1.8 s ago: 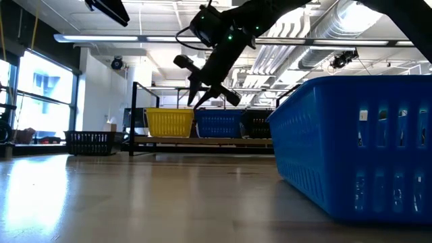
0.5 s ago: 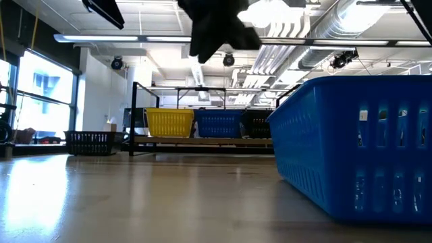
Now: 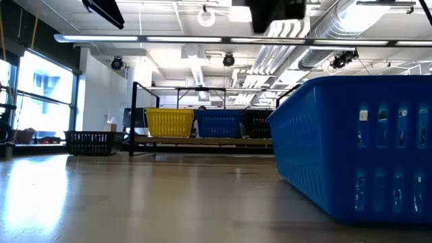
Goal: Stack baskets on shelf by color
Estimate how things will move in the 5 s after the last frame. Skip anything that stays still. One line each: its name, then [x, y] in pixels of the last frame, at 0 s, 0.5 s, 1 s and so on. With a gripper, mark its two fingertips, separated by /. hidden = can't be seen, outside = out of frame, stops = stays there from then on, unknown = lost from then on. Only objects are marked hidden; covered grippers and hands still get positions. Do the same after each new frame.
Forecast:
blue plastic basket: [361, 146] [361, 146] [360, 146] [343, 138] [263, 99] [205, 75] [216, 82] [224, 89] [222, 100] [223, 108] [223, 111]
robot's left gripper: [122, 27]/[123, 24] [121, 27]/[123, 24] [121, 27]/[123, 24] [121, 27]/[123, 24] [121, 27]/[122, 23] [117, 27]/[116, 21] [97, 41]/[96, 35] [90, 57]/[88, 52] [94, 67]/[93, 64] [97, 80]/[96, 79] [96, 81]/[95, 80]
robot's right gripper: [250, 15]/[257, 35] outside outside/[430, 97] outside/[431, 130] [255, 66]/[255, 66] [198, 39]/[198, 39] [212, 51]/[212, 51] [227, 81]/[227, 81] [224, 95]/[224, 95] [225, 98]/[226, 97] [226, 93]/[227, 92]

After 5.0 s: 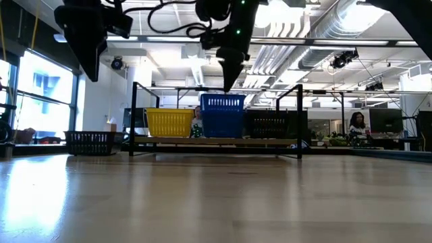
blue plastic basket: [223, 111] [223, 111] [223, 115] [224, 119] stops
robot's left gripper: [96, 81]/[95, 80] [96, 81]/[95, 80] [96, 81]/[96, 80] [111, 79]/[112, 78] [100, 104]/[100, 105] [99, 101]/[100, 103] [87, 92]/[82, 96] [85, 111]/[78, 114] [75, 124]/[68, 128] [75, 136]/[69, 138] [76, 132]/[76, 132]
robot's right gripper: [226, 93]/[227, 92] [223, 90]/[225, 91] [219, 93]/[222, 93] [218, 81]/[221, 81] [218, 67]/[220, 68] stops

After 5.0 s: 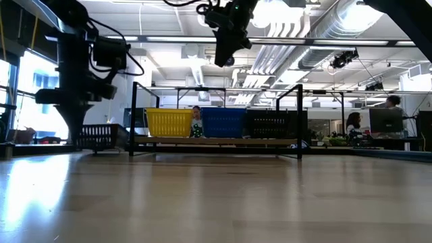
black plastic basket: [101, 138] [110, 96] [121, 65] [132, 37] [144, 40] [153, 48] [159, 48] [162, 46] [169, 46] [194, 55] [219, 65]
robot's left gripper: [76, 132]/[76, 132] [94, 98]/[94, 98] [101, 49]/[101, 49] [108, 34]/[108, 34] [115, 44]/[115, 44] [118, 54]/[118, 54] [127, 54]/[126, 54] [132, 51]/[132, 51] [132, 52]/[128, 54] [144, 47]/[133, 55] [147, 44]/[139, 52]
robot's right gripper: [216, 65]/[219, 66] [211, 60]/[215, 63] [203, 51]/[209, 55] [192, 40]/[200, 46] [190, 39]/[201, 46] [179, 30]/[190, 39] [186, 36]/[198, 44] [184, 44]/[194, 51] [191, 49]/[191, 50] [203, 60]/[203, 60] [220, 70]/[220, 70]

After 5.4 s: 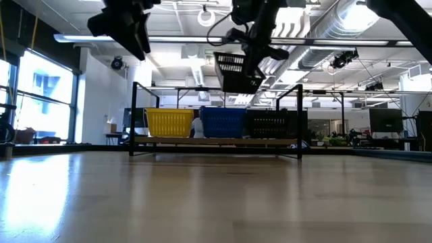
black plastic basket: [239, 73] [249, 86] [258, 100] [264, 111] [264, 119] [265, 124] stops
robot's left gripper: [148, 52]/[143, 60] [146, 59]/[143, 66] [146, 59]/[143, 67] [146, 59]/[143, 67] [146, 59]/[143, 67] [145, 59]/[142, 67] [134, 52]/[131, 56] [124, 56]/[121, 59] stops
robot's right gripper: [247, 75]/[247, 75] [267, 82]/[267, 82] [271, 101]/[271, 101] [272, 106]/[272, 106] [269, 102]/[275, 104] [264, 84]/[270, 86] [252, 73]/[257, 75] [274, 62]/[280, 64] [329, 47]/[336, 51] [411, 55]/[419, 59] outside

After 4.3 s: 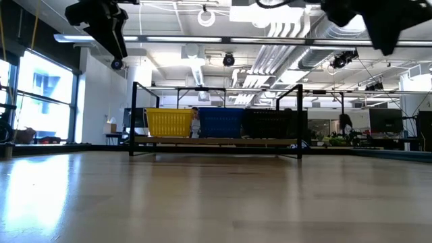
yellow plastic basket: hidden hidden hidden hidden [413, 137] [359, 96] [300, 88] [240, 81] [211, 76] [204, 74] [195, 74]
robot's left gripper: [125, 55]/[122, 59] [125, 56]/[122, 59] [125, 56]/[122, 59] [125, 56]/[122, 59] [134, 53]/[132, 51] [156, 29]/[153, 25] [172, 20]/[167, 19] [184, 35]/[174, 41] [189, 52]/[180, 64] [182, 66]/[179, 68] [178, 75]/[178, 75]
robot's right gripper: [375, 50]/[383, 54] outside outside outside outside [373, 92]/[373, 92] [296, 79]/[296, 79] [260, 82]/[260, 82] [235, 62]/[235, 62] [232, 57]/[233, 57] [238, 61]/[244, 66]

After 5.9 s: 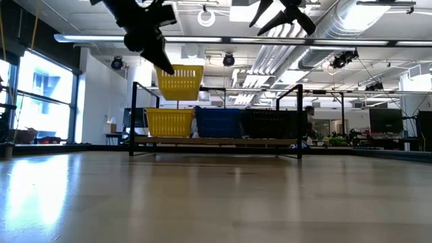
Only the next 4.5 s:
yellow plastic basket: [179, 82] [173, 95] [170, 107] [168, 115] [168, 120] stops
robot's left gripper: [172, 72]/[172, 72] [166, 89]/[166, 89] [162, 93]/[162, 93] [159, 103]/[159, 104] [161, 99]/[160, 100] [157, 92]/[155, 92] [146, 50]/[144, 46] [117, 48]/[113, 42] [107, 56]/[102, 50] [107, 69]/[103, 63]
robot's right gripper: [249, 28]/[255, 34] [249, 31]/[255, 37] [249, 31]/[255, 37] [249, 31]/[255, 37] [249, 31]/[255, 37] [249, 30]/[255, 37] [246, 28]/[253, 35] [245, 15]/[251, 23] outside [313, 22]/[314, 29]

